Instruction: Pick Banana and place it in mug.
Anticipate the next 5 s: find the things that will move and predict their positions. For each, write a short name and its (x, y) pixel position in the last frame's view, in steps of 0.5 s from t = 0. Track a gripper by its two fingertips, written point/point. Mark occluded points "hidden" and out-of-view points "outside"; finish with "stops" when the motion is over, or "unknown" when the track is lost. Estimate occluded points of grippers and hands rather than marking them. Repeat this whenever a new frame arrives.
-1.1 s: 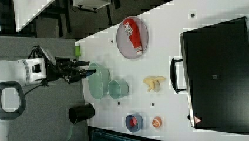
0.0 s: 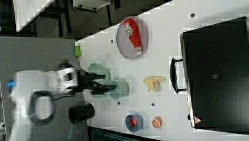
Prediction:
yellow peeled toy banana: (154, 83) (154, 83) (153, 82) (152, 80) (151, 77) (140, 79) (121, 81) (109, 84) (100, 89) (97, 90) (108, 88)
black robot gripper: (105, 77)/(116, 87) (129, 87)/(141, 90) (138, 87)/(150, 84) (144, 85)/(153, 83) (150, 83)/(156, 82) (141, 85)/(146, 85) (123, 87)/(128, 87) (111, 90)/(116, 91) (101, 94)/(106, 95) (99, 96)/(103, 96) (109, 94)/(113, 94)

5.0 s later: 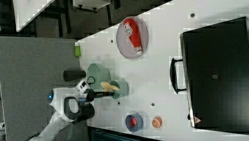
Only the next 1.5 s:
yellow peeled toy banana: (109, 88) (112, 89) (116, 89) (118, 90)
black robot gripper: (110, 94)/(114, 94) (100, 89)/(106, 90) (89, 84)/(98, 86) (83, 81)/(94, 84)

